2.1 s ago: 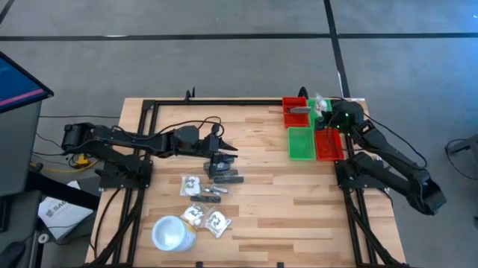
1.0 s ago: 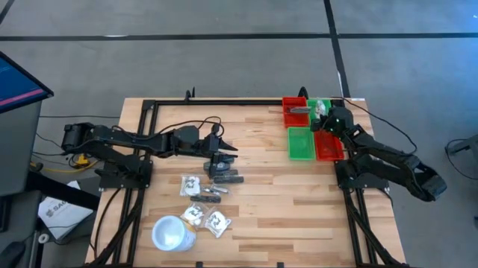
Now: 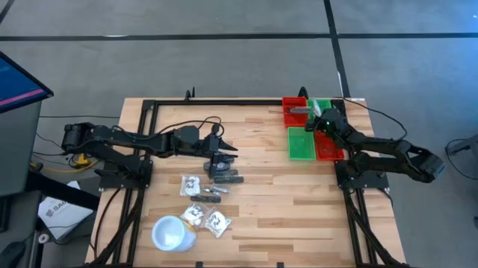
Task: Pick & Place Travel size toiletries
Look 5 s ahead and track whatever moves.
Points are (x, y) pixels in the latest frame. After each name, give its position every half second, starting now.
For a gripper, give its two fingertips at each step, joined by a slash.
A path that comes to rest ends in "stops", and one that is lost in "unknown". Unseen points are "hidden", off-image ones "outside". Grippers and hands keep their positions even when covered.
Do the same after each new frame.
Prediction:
robot's left gripper: (238, 151)/(238, 156) (238, 151)/(238, 156) (237, 152)/(237, 157) (235, 155)/(235, 160) (227, 170)/(227, 175) (221, 180)/(221, 184) (213, 186)/(213, 190) (198, 182)/(199, 186) (188, 175)/(190, 182) (180, 175)/(183, 183) (185, 178)/(186, 181)
robot's right gripper: (315, 116)/(320, 116) (310, 118)/(318, 117) (304, 118)/(311, 116) (291, 123)/(296, 120) (283, 138)/(286, 133) (275, 158)/(275, 151) (263, 172)/(263, 164) (255, 179)/(255, 171) stops

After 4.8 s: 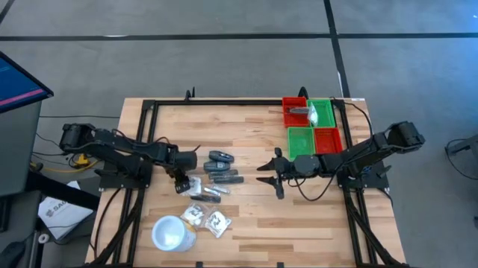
clear bag of white items: (191, 186) (187, 188) (198, 177) (208, 167) (217, 159) (224, 158) (231, 157) (253, 142) (278, 123) (304, 105) (320, 105)
robot's left gripper: (185, 177)/(186, 183) (186, 180)/(186, 180) (190, 173)/(190, 173) (201, 159)/(201, 160) (215, 149)/(215, 149) (228, 147)/(228, 147) (229, 147)/(229, 147) (227, 144)/(230, 149) (220, 146)/(223, 153) stops
robot's right gripper: (256, 178)/(256, 170) (256, 178)/(256, 170) (255, 175)/(256, 167) (251, 164)/(252, 158) (237, 158)/(238, 152) (235, 156)/(237, 150) (237, 151)/(237, 151) (238, 149)/(238, 149) (263, 128)/(263, 128) (306, 108)/(306, 108) (318, 106)/(318, 106)

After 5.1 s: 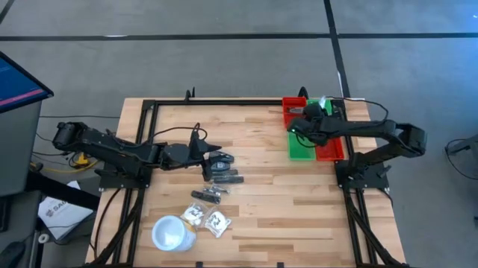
dark gray deodorant stick: (217, 166) (217, 166) (217, 166) (217, 166) (217, 166) (217, 166) (217, 166) (217, 166) (218, 166) (219, 162) (221, 156)
robot's left gripper: (222, 148)/(225, 155) (222, 148)/(225, 155) (222, 147)/(225, 154) (222, 147)/(225, 154) (223, 154)/(225, 161) (212, 154)/(214, 161) (213, 158)/(215, 168) (212, 162)/(214, 172) (212, 163)/(213, 171) (212, 161)/(214, 169) (217, 153)/(218, 162)
robot's right gripper: (320, 106)/(320, 106) (315, 106)/(315, 106) (317, 107)/(317, 107) (307, 110)/(314, 107) (280, 124)/(287, 117) (270, 141)/(274, 134) (269, 141)/(274, 134) (269, 141)/(273, 135) (269, 141)/(273, 135) (269, 141)/(273, 135) (262, 144)/(265, 138)

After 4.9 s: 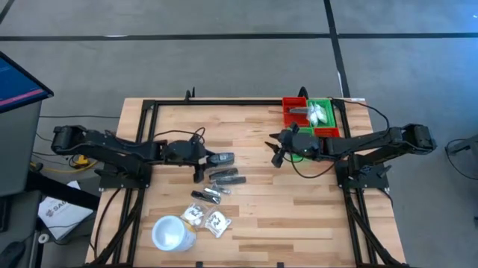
dark gray deodorant stick: (220, 158) (222, 151) (225, 144) (233, 143) (249, 145) (257, 145) (259, 146) (261, 147) stops
robot's left gripper: (216, 154)/(217, 163) (223, 145)/(225, 154) (224, 140)/(224, 150) (229, 139)/(230, 149) (250, 141)/(251, 152) (255, 141)/(255, 152) (262, 142)/(262, 153) stops
robot's right gripper: (265, 142)/(268, 136) (257, 147)/(258, 140) (257, 146)/(257, 139) (258, 151)/(258, 142) stops

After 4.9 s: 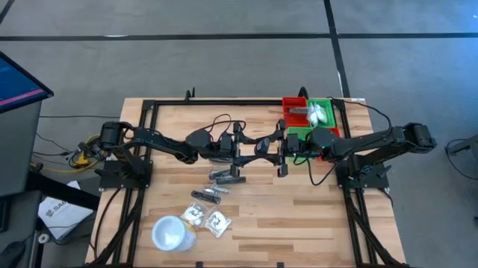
dark gray deodorant stick: (261, 147) (268, 143) (274, 139) (295, 137) (317, 136) (322, 140) (324, 144) stops
robot's left gripper: (263, 145)/(262, 157) (260, 145)/(259, 158) (235, 142)/(235, 155) (232, 144)/(233, 157) (232, 145)/(233, 157) (232, 145)/(233, 157) (232, 145)/(233, 157) (232, 145)/(233, 157) (232, 145)/(233, 157) (231, 148)/(231, 160) (227, 142)/(229, 152)
robot's right gripper: (255, 151)/(255, 140) (256, 151)/(256, 140) (265, 144)/(267, 134) (290, 133)/(296, 127) (313, 134)/(321, 130) (321, 137)/(329, 134) (321, 137)/(329, 135) (320, 140)/(328, 137) (318, 140)/(329, 137) (309, 136)/(317, 132) (293, 135)/(299, 130)

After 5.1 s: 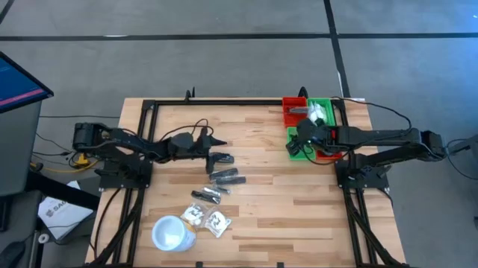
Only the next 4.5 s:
robot's left gripper: (228, 144)/(230, 154) (225, 146)/(227, 155) (223, 148)/(224, 159) (220, 151)/(221, 161) (219, 154)/(220, 165) (220, 157)/(220, 165) (220, 158)/(220, 166) (222, 159)/(222, 167) (229, 159)/(229, 167) (225, 147)/(224, 157)
robot's right gripper: (290, 135)/(296, 130) (288, 137)/(294, 132) (288, 137)/(293, 132) (288, 137)/(293, 132) (287, 137)/(292, 132) (287, 137)/(292, 132) (287, 137)/(292, 132) (287, 137)/(292, 132) (286, 136)/(292, 131) (273, 137)/(276, 131)

